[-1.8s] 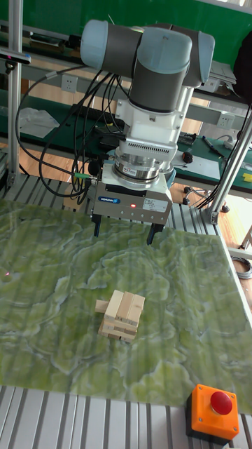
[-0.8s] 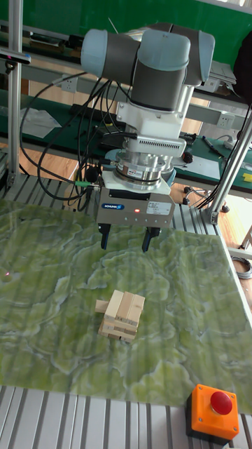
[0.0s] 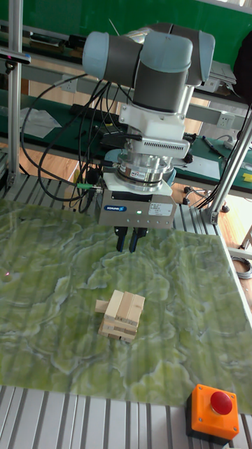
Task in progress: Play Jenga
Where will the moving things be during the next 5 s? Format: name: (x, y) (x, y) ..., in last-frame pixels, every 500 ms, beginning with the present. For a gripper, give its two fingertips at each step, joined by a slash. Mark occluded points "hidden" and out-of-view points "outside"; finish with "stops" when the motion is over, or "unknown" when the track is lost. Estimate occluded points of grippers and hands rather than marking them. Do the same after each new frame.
gripper: (120, 251)/(132, 252) (122, 248)/(127, 248) (124, 246)/(127, 245) (122, 244)/(126, 243) (120, 242)/(124, 242) (123, 243)/(127, 243) (127, 247)/(131, 247) (130, 249)/(134, 249) (131, 249)/(134, 249) (126, 251)/(131, 251) (125, 254)/(129, 255)

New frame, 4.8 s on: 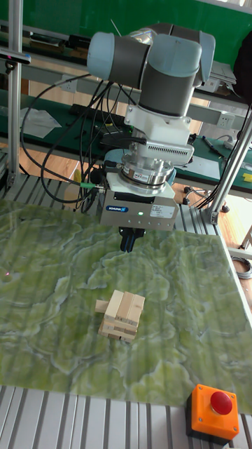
gripper: (124, 251)/(129, 252) (125, 259)/(130, 259) (125, 266)/(130, 266) (121, 271)/(125, 271) (118, 277)/(120, 275) (115, 280)/(116, 278) (106, 277)/(108, 275) (100, 277)/(102, 274) (99, 279)/(101, 276) (102, 281)/(103, 279) (103, 280)/(104, 278)

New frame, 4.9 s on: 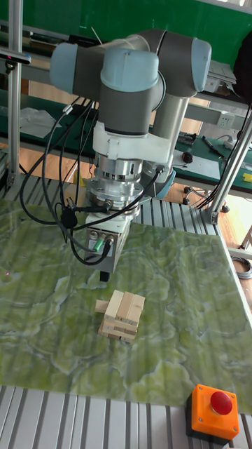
gripper: (104, 281)/(105, 279) (99, 278)/(100, 276) (95, 275)/(96, 273) (90, 272)/(91, 269) (85, 272)/(86, 270) (79, 273)/(81, 270) (77, 274)/(79, 271) (82, 282)/(84, 276) (89, 309)/(93, 289) (95, 335)/(102, 302) (92, 333)/(99, 298)

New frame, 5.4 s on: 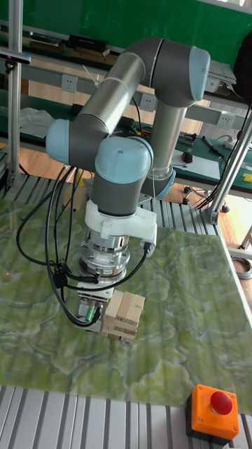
gripper: (89, 330)/(96, 294) (87, 325)/(94, 289) (85, 320)/(93, 286) (81, 315)/(90, 281) (79, 317)/(88, 283) (78, 320)/(87, 285) (80, 321)/(87, 286) (82, 321)/(90, 287) (85, 322)/(92, 288) (87, 320)/(93, 286) (88, 317)/(94, 284)

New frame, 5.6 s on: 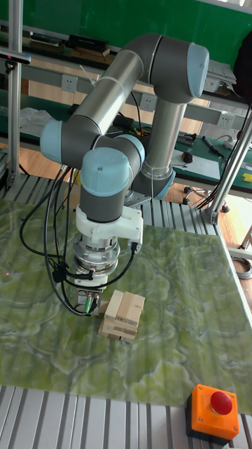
gripper: (89, 314)/(94, 281) (91, 320)/(96, 286) (92, 315)/(97, 282) (93, 314)/(98, 281) (93, 313)/(99, 280) (94, 311)/(100, 279) (94, 316)/(100, 283) (97, 316)/(102, 283) (98, 317)/(103, 285) (98, 316)/(103, 290) (99, 312)/(102, 297)

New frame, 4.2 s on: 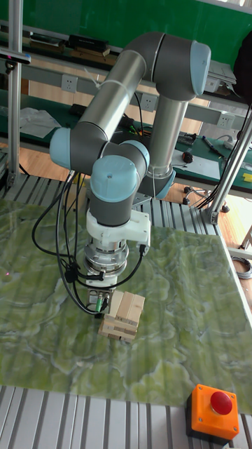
gripper: (98, 318)/(103, 286) (99, 314)/(102, 293) (99, 311)/(101, 299) (99, 311)/(101, 299) (99, 311)/(101, 299) (98, 311)/(100, 299) (96, 311)/(98, 299) (97, 309)/(99, 298) (97, 308)/(99, 297) (97, 307)/(99, 296) (95, 308)/(97, 297)

